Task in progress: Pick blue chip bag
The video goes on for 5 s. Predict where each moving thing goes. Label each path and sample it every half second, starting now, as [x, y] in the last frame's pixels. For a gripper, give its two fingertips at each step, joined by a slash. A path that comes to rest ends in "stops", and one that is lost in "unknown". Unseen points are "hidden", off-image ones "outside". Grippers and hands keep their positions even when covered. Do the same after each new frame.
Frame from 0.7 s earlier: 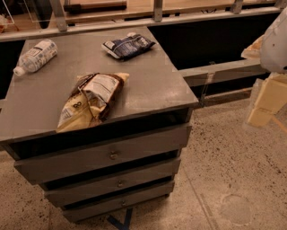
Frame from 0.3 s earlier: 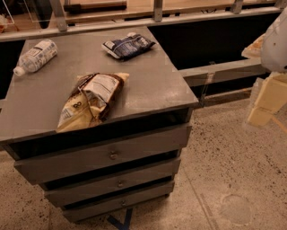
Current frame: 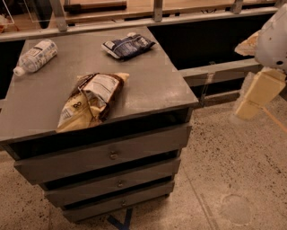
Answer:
robot gripper: [234, 120]/[236, 50] [210, 101]/[226, 33] [183, 82]/[207, 21] [156, 64]/[184, 10] [147, 58]/[176, 6] [142, 61]/[173, 14] [134, 58]/[164, 18] [123, 55]/[152, 21] [115, 56]/[141, 25] [109, 57]/[134, 28] [105, 56]/[130, 29]

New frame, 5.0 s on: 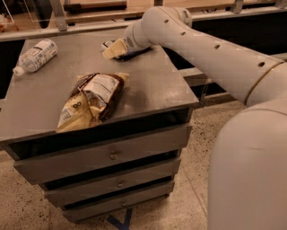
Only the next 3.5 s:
blue chip bag: [128, 46] [128, 46] [128, 46] [128, 46] [127, 45] [126, 43] [123, 40] [121, 37]
robot gripper: [105, 56]/[130, 29] [105, 56]/[129, 31] [107, 57]/[129, 33] [110, 57]/[129, 35] [115, 52]/[128, 38] [119, 46]/[126, 39] [118, 40]/[124, 35] [117, 35]/[123, 31]

